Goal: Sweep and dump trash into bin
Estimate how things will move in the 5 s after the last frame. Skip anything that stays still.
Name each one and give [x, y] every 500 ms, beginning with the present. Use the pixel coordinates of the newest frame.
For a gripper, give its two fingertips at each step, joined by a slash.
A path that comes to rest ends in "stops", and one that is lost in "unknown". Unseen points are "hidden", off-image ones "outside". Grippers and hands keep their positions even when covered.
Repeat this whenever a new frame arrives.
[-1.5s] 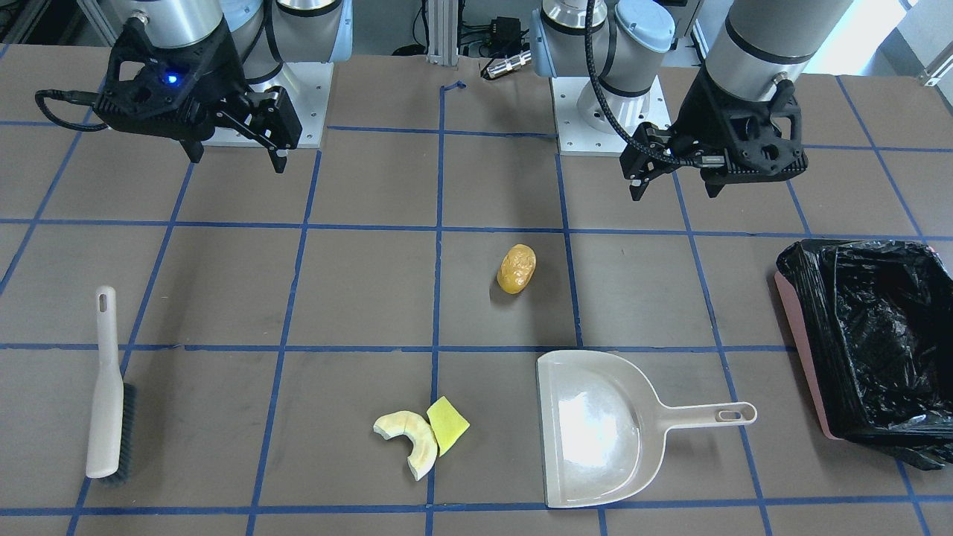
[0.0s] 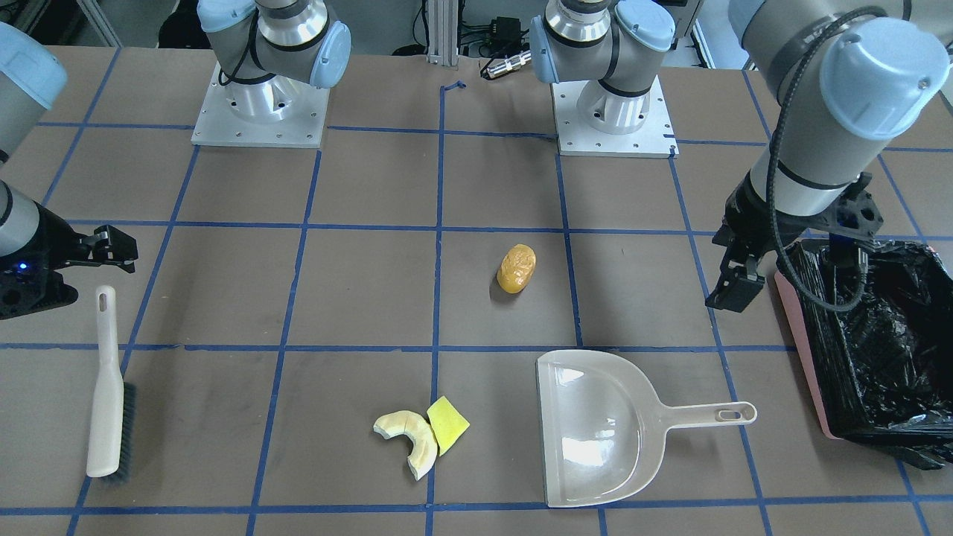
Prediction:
white hand brush: [107, 396] [107, 396] [107, 396] [107, 396] [108, 396] [113, 396] [141, 396] [168, 396] [205, 395] [254, 394] [311, 392]
white dustpan: [610, 426] [610, 426] [610, 426] [610, 426] [610, 426] [610, 426] [604, 420] [596, 414] [591, 416] [589, 426] [588, 434]
robot's left gripper: [716, 244]/[709, 300] [723, 328]/[732, 388] [708, 360]/[723, 420] [704, 382]/[721, 441] [701, 392]/[718, 450] [712, 400]/[724, 440] [702, 418]/[708, 439] [700, 408]/[703, 430] [697, 413]/[699, 435] [695, 427]/[698, 449] [699, 428]/[702, 450]
robot's right gripper: [128, 265]/[60, 279] [133, 286]/[73, 301] [132, 291]/[82, 304] [131, 295]/[88, 306] [128, 298]/[93, 307] [115, 301]/[96, 305] [99, 299]/[78, 303] [167, 291]/[146, 292] [233, 288]/[213, 287] [311, 291]/[294, 288] [367, 297]/[350, 295]

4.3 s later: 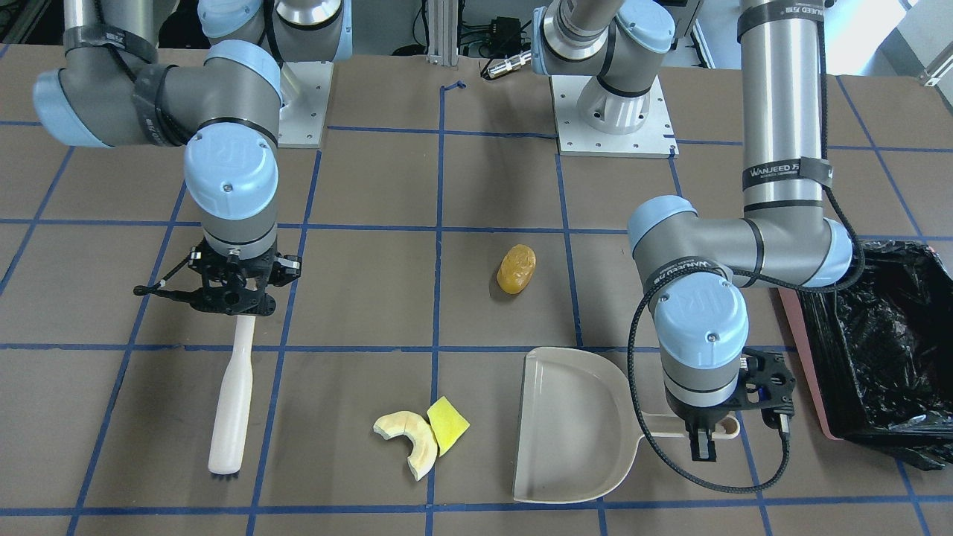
white hand brush: [234, 395] [290, 392] [331, 395] [361, 400] [391, 406] [417, 421] [444, 437] [468, 451] [449, 442] [430, 433] [415, 412]
white dustpan: [590, 423] [589, 431] [588, 436] [587, 439] [586, 441] [583, 440] [581, 440] [578, 439] [578, 429] [578, 420] [584, 405]
pale curved croissant piece: [410, 441] [410, 441] [412, 440] [417, 439] [425, 439] [461, 448] [498, 458] [533, 467] [534, 458] [534, 449] [544, 435]
yellow sponge piece: [447, 424] [447, 424] [449, 424] [452, 422] [457, 421] [483, 416] [510, 411] [536, 406] [537, 399] [538, 391] [551, 382]
robot's left gripper: [696, 424]/[699, 446] [697, 428]/[700, 450] [700, 429]/[703, 451] [698, 429]/[702, 451] [695, 429]/[700, 451] [692, 429]/[696, 451] [690, 427]/[694, 449] [688, 426]/[692, 448] [679, 425]/[683, 447] [680, 409]/[685, 430] [675, 400]/[680, 421]
robot's right gripper: [284, 288]/[266, 286] [348, 295]/[332, 292] [396, 300]/[380, 298] [409, 306]/[393, 304] [432, 312]/[416, 311] [473, 325]/[457, 325] [512, 331]/[496, 330] [504, 345]/[487, 343] [452, 339]/[435, 337] [433, 331]/[416, 331] [429, 312]/[412, 311]

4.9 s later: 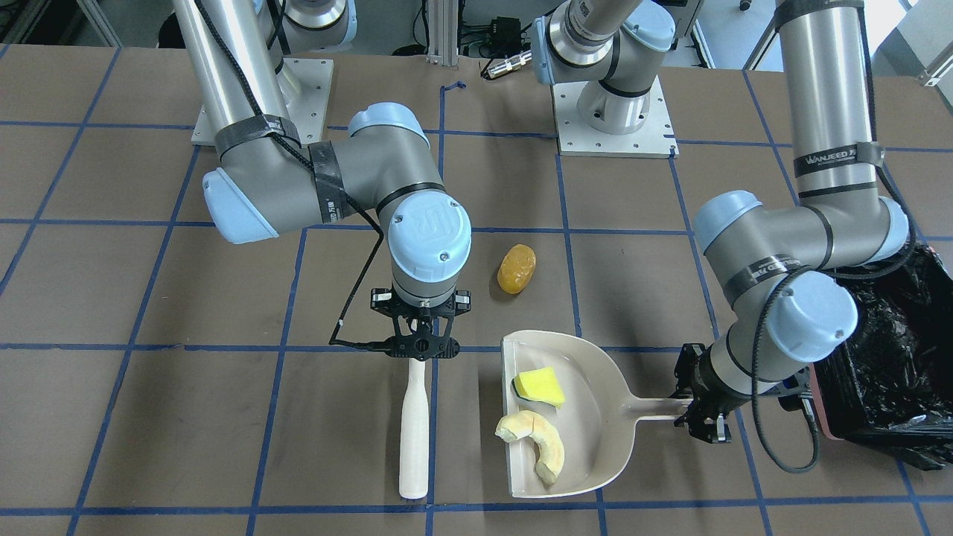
white hand brush: [415, 426] [415, 368] [415, 311] [435, 277] [461, 252] [484, 254] [503, 265] [519, 280] [534, 288] [484, 297] [397, 307]
white dustpan: [578, 412] [605, 380] [632, 348] [640, 329] [639, 313] [607, 302] [594, 298] [590, 296] [592, 301] [605, 299] [624, 294]
orange-brown potato: [517, 268] [517, 268] [517, 268] [517, 268] [517, 268] [517, 268] [531, 275] [551, 284] [569, 282] [587, 277] [606, 270]
pale curved croissant piece: [535, 442] [575, 410] [616, 378] [628, 357] [628, 339] [597, 325] [585, 319] [581, 319] [584, 324] [597, 325] [615, 323]
yellow sponge piece: [539, 386] [590, 370] [641, 354] [655, 337] [655, 320] [623, 308] [610, 303] [605, 302] [608, 306] [622, 305] [642, 303]
robot's left gripper: [674, 404]/[679, 424] [680, 382]/[685, 403] [728, 350]/[731, 370] [751, 326]/[755, 346] [740, 304]/[744, 321] [702, 286]/[707, 303] [682, 284]/[686, 299] [680, 285]/[684, 301] [682, 287]/[686, 303] [682, 287]/[686, 303] [675, 279]/[678, 296]
robot's right gripper: [427, 319]/[410, 319] [431, 275]/[415, 272] [444, 218]/[429, 213] [483, 187]/[469, 181] [509, 167]/[496, 160] [532, 171]/[519, 165] [538, 183]/[525, 177] [544, 199]/[530, 195] [540, 206]/[527, 206] [510, 198]/[496, 197] [459, 184]/[444, 177]

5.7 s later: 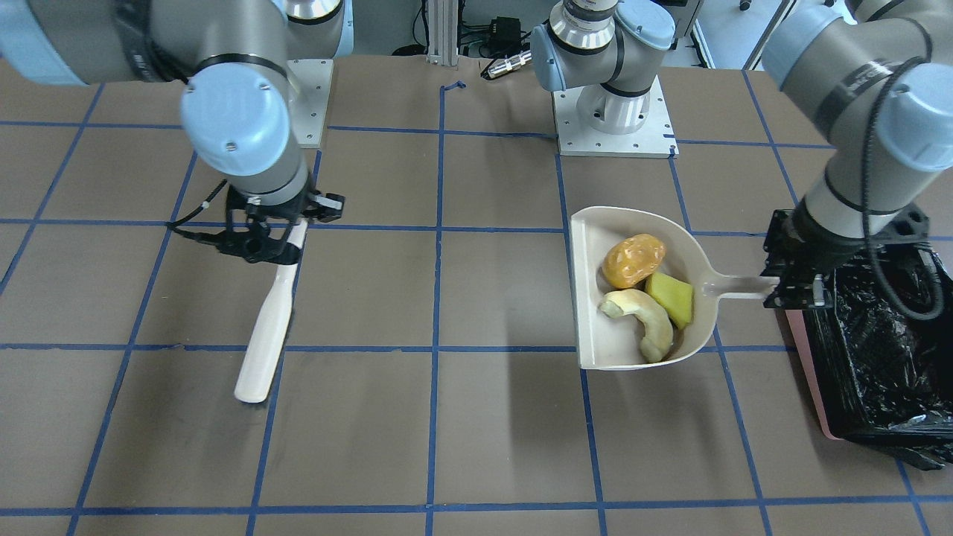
white hand brush: [272, 322] [160, 379] [85, 416] [84, 415] [84, 414] [87, 413] [91, 413] stops
white dustpan: [651, 287] [791, 257] [892, 247] [916, 277] [938, 306] [940, 316] [943, 326] [944, 331] [942, 323] [939, 317] [912, 335]
orange-brown potato: [633, 261] [774, 229] [880, 220] [913, 256] [942, 289] [939, 294] [936, 299] [924, 299] [893, 289] [865, 280] [865, 280]
pale curved croissant piece: [640, 320] [775, 286] [875, 273] [903, 300] [929, 324] [929, 320] [928, 316] [919, 313] [889, 315] [862, 317] hidden
yellow sponge piece: [670, 299] [805, 272] [896, 253] hidden hidden hidden hidden hidden hidden [908, 368] hidden
robot's left gripper: [791, 285]/[797, 305] [916, 265]/[924, 285] outside outside outside outside outside outside outside outside outside
robot's right gripper: [285, 224]/[266, 221] [165, 285]/[146, 286] [114, 312]/[95, 312] [116, 311]/[98, 312] [116, 312]/[97, 312] [122, 313]/[104, 313] [124, 315]/[106, 316] [132, 317]/[83, 318] [87, 310]/[11, 310] [62, 227]/outside [143, 195]/[56, 187]

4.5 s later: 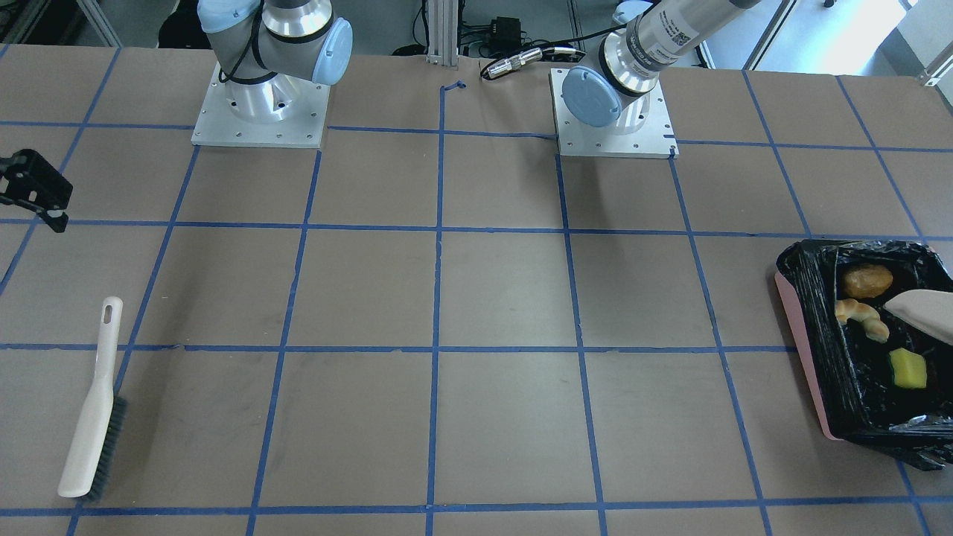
white dustpan: [941, 316] [914, 333] [862, 346] [757, 347] [681, 371] [648, 398] [640, 416] [631, 429] [624, 439] stops
robot's left gripper: outside outside outside [904, 379]/[906, 399] [796, 382]/[799, 404] [751, 397]/[756, 419] [744, 415]/[750, 437] [731, 425]/[737, 446] [734, 427]/[740, 448] [720, 409]/[732, 459] [724, 394]/[707, 452]
robot's right gripper: [59, 234]/outside [134, 195]/[47, 188] [222, 214]/[142, 205] [203, 250]/[110, 249] [179, 255]/[85, 252] stops

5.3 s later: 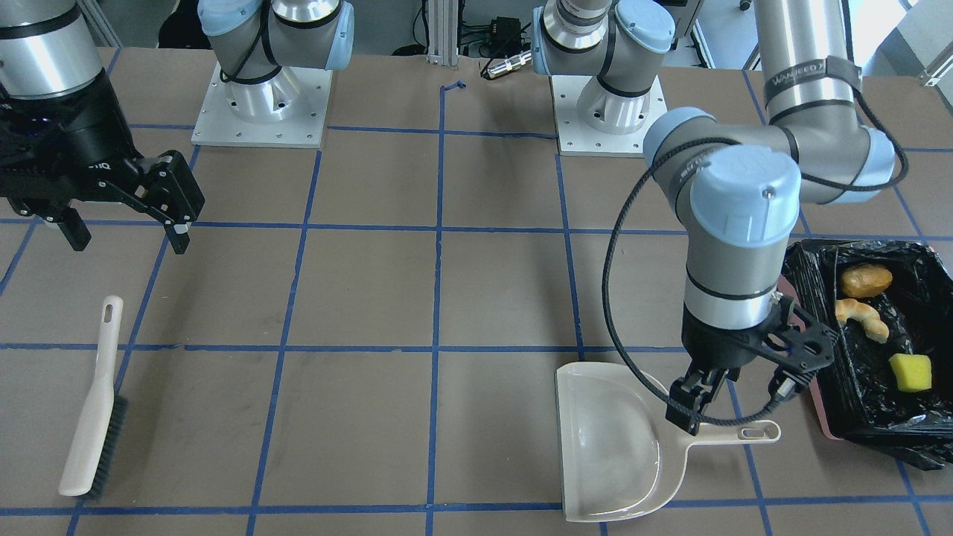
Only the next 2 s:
robot's left gripper: [723, 376]/[684, 424] [698, 314]/[630, 330] [675, 228]/[604, 233] [681, 187]/[607, 185] [687, 207]/[613, 199]
robot's right gripper: [181, 250]/[89, 246] [187, 249]/[98, 242] [211, 249]/[127, 238] [229, 244]/[148, 236] [228, 243]/[147, 234]

